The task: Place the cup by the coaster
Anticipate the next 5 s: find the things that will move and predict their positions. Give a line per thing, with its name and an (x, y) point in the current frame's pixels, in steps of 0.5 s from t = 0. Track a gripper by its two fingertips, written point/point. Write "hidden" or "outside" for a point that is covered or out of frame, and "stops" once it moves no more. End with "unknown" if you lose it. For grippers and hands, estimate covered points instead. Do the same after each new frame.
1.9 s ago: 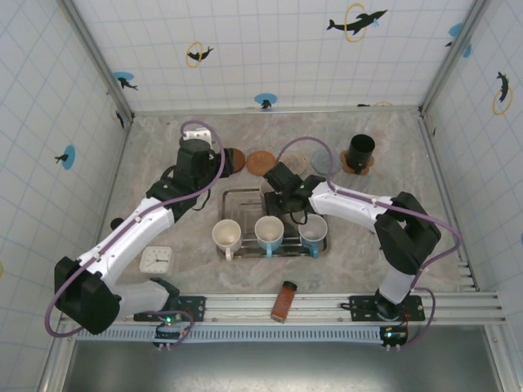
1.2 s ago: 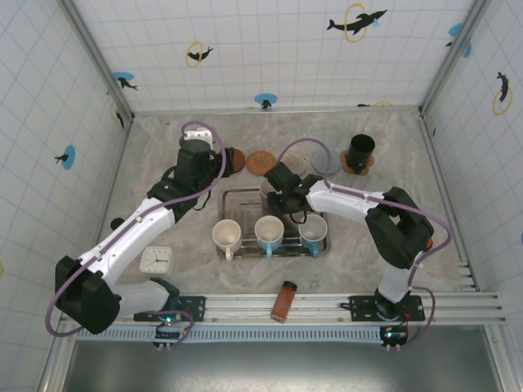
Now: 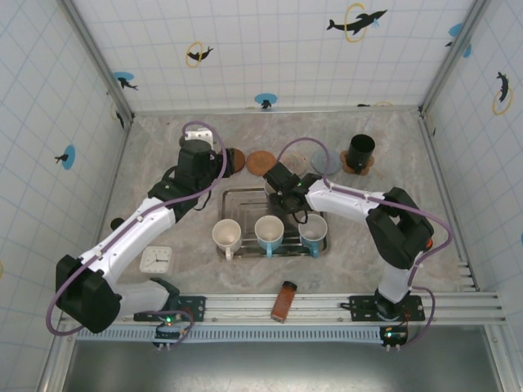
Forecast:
purple mug: (277, 192) (282, 182) (297, 165) (320, 145) (326, 150) stops
robot's right gripper: (280, 205)/(284, 205) (284, 197)/(288, 196) (298, 183)/(302, 183) (318, 159)/(322, 159) (324, 161)/(328, 161) stops

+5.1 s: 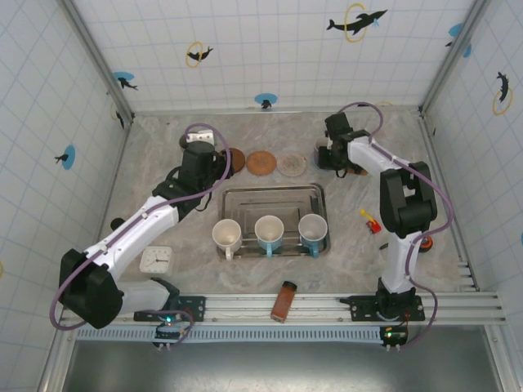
robot's left gripper: (211, 155)/(231, 153) (211, 155)/(231, 153) (211, 155)/(230, 153) (211, 155)/(230, 153) (210, 155)/(230, 152) (209, 154)/(229, 152) (209, 157)/(229, 155) (222, 175)/(242, 175) (217, 214)/(236, 216) (212, 241)/(231, 244) (216, 252)/(234, 254)
robot's right gripper: (324, 164)/(327, 164) (321, 165)/(325, 165) (322, 166)/(326, 166) (323, 167)/(327, 167) (322, 163)/(332, 164) (318, 139)/(332, 140) (311, 139)/(325, 142) (304, 139)/(318, 142) (307, 142)/(321, 144) (305, 144)/(319, 146) (302, 147)/(316, 149)

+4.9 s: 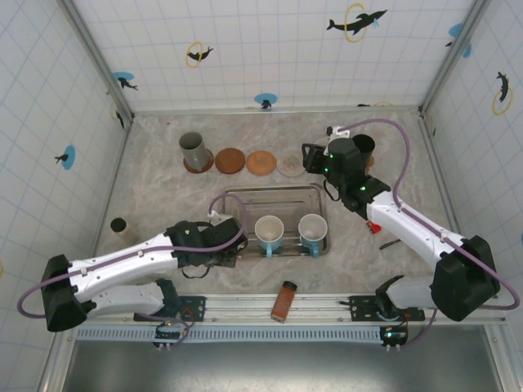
robot's left gripper: (215, 251)/(233, 253) (219, 251)/(235, 253) (223, 252)/(233, 253) (226, 252)/(230, 253) (227, 252)/(230, 252) (225, 250)/(228, 250) (227, 244)/(230, 244) (227, 231)/(230, 231) (223, 214)/(227, 214) (231, 196)/(235, 196) (236, 164)/(240, 164)

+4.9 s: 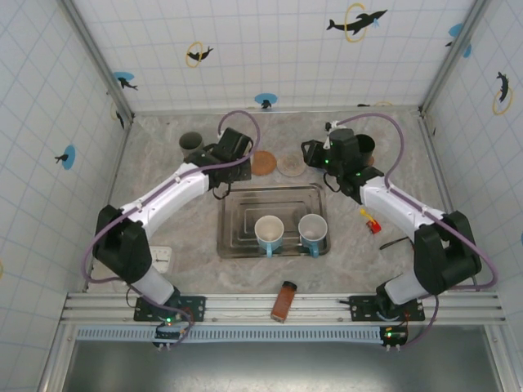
robot's left gripper: (238, 169)/(241, 169) (232, 153)/(235, 153) (225, 154)/(228, 153) (226, 156)/(229, 156) (226, 159)/(230, 159) stops

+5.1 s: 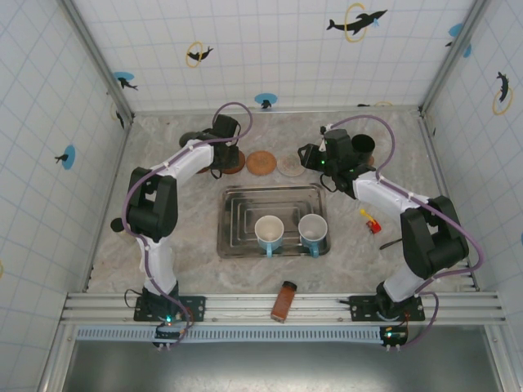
robot's left gripper: (225, 163)/(228, 162) (225, 163)/(229, 163) (222, 163)/(231, 162) (220, 160)/(232, 159) (221, 151)/(234, 149) (212, 154)/(228, 153) (207, 160)/(224, 158) stops
robot's right gripper: (300, 150)/(310, 153) (300, 150)/(310, 153) (300, 150)/(310, 153) (300, 150)/(310, 153) (301, 152)/(312, 155) (296, 154)/(309, 156) (293, 168)/(309, 167) (301, 197)/(319, 194) (307, 236)/(327, 232) (307, 250)/(326, 248) (304, 251)/(320, 250)

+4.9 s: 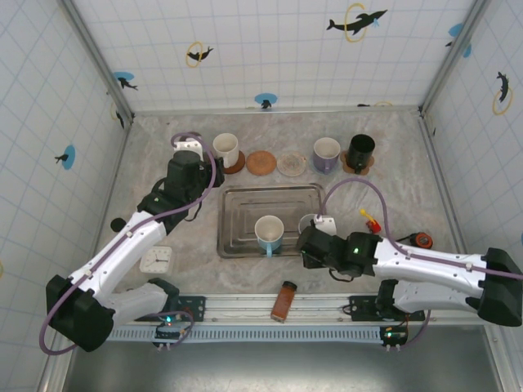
blue mug: (312, 233) (312, 233) (312, 233) (312, 233) (312, 233) (311, 225) (309, 210) (303, 187) (296, 167) (288, 148) (292, 148)
robot's right gripper: (304, 251)/(320, 250) (305, 251)/(319, 250) (308, 250)/(318, 249) (310, 251)/(317, 250) (312, 251)/(316, 250) (312, 247)/(316, 246) (310, 228)/(315, 227) (302, 202)/(306, 201) (294, 178)/(298, 177) (291, 162)/(294, 161) (294, 163)/(297, 162)

